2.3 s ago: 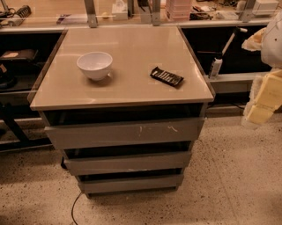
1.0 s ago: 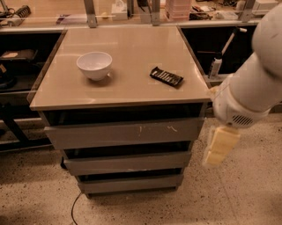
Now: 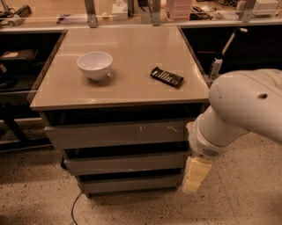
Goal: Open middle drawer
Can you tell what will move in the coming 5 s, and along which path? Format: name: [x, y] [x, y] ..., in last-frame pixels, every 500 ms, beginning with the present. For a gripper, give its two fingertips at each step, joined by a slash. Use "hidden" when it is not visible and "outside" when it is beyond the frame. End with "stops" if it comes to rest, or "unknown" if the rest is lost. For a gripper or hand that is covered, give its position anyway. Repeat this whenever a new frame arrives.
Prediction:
robot gripper: [188, 192]/[188, 126] [171, 201]/[175, 140] [160, 205]/[168, 147] [154, 206]/[163, 151] [152, 203]/[161, 150] [152, 197]/[161, 149] [151, 192]/[160, 147] [147, 189]/[157, 145] [145, 189]/[154, 145] [144, 189]/[153, 147] [146, 192]/[154, 150]

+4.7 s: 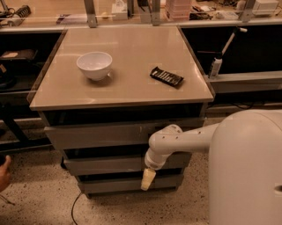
gray wooden drawer: [127, 156] [128, 157] [128, 161] [128, 166] [129, 171] [129, 174] [129, 174] [129, 174] [129, 174] [129, 174] [129, 178]
robot gripper: [144, 189]/[152, 147] [147, 192]/[154, 150] [153, 199]/[159, 155] [161, 209]/[168, 162] [171, 218]/[178, 169] [176, 223]/[183, 173] [173, 221]/[180, 171] [163, 216]/[169, 166] [157, 218]/[161, 169] [155, 222]/[157, 173] [159, 223]/[160, 179]

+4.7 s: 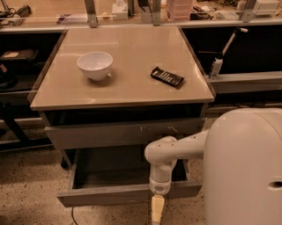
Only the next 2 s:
gray wooden drawer: [129, 174] [129, 180] [130, 185] [130, 188] [130, 188]
robot gripper: [156, 223]/[157, 175] [161, 223]/[161, 181] [165, 223]/[165, 188] [168, 223]/[167, 192] [168, 223]/[167, 191]

